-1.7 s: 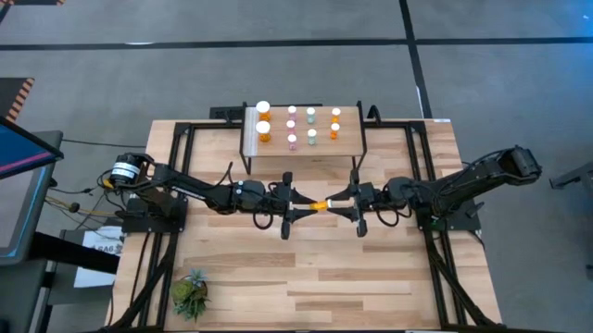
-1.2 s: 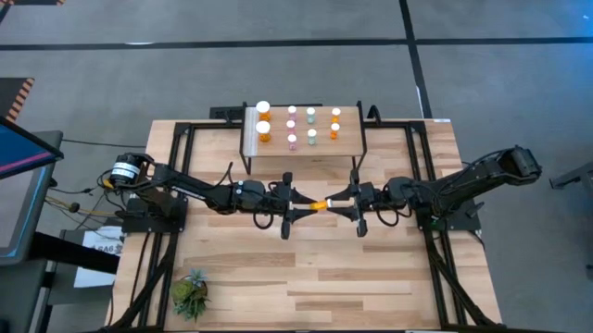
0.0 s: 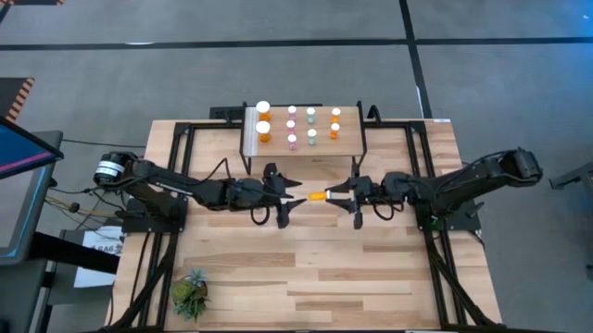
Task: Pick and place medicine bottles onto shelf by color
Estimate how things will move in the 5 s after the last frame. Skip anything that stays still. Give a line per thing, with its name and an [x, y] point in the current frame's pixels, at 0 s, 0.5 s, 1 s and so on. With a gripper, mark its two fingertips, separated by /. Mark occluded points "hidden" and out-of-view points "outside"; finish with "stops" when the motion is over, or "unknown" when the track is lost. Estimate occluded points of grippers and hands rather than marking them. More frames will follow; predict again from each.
small orange medicine bottle: [320, 196] [331, 171] [340, 153] [343, 147] [339, 146] stops
robot's right gripper: [325, 201]/[325, 191] [331, 177]/[333, 168] [343, 155]/[346, 147] [342, 153]/[345, 144] [335, 154]/[338, 146] [337, 145]/[340, 137] [338, 145]/[341, 136] [335, 148]/[338, 139] [334, 148]/[338, 138] [338, 145]/[341, 135] [355, 149]/[359, 137]

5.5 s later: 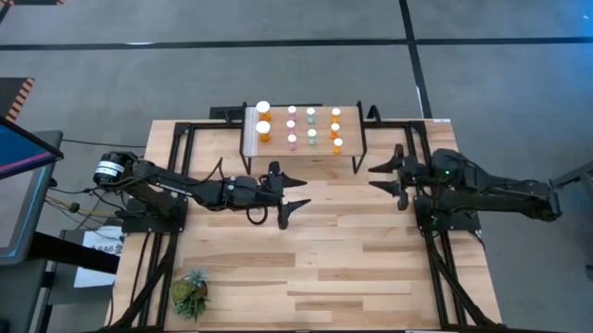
robot's left gripper: [307, 183]/[310, 198] [304, 172]/[307, 188] [304, 173]/[307, 189] [293, 173]/[296, 189] [267, 178]/[269, 193] [241, 182]/[241, 191] [234, 191]/[234, 191] [236, 201]/[236, 201] [236, 216]/[236, 216] [230, 221]/[230, 221] [223, 224]/[223, 224]
robot's right gripper: [368, 183]/[367, 170] [368, 181]/[367, 169] [365, 175]/[366, 163] [365, 177]/[366, 166] [381, 196]/[378, 184] [396, 192]/[393, 185] [383, 198]/[382, 194] [373, 205]/[372, 201] stops

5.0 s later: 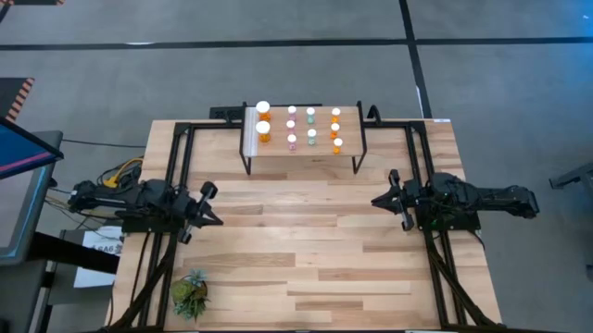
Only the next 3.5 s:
robot's left gripper: [223, 224]/[223, 224] [225, 222]/[225, 222] [230, 212]/[230, 212] stops

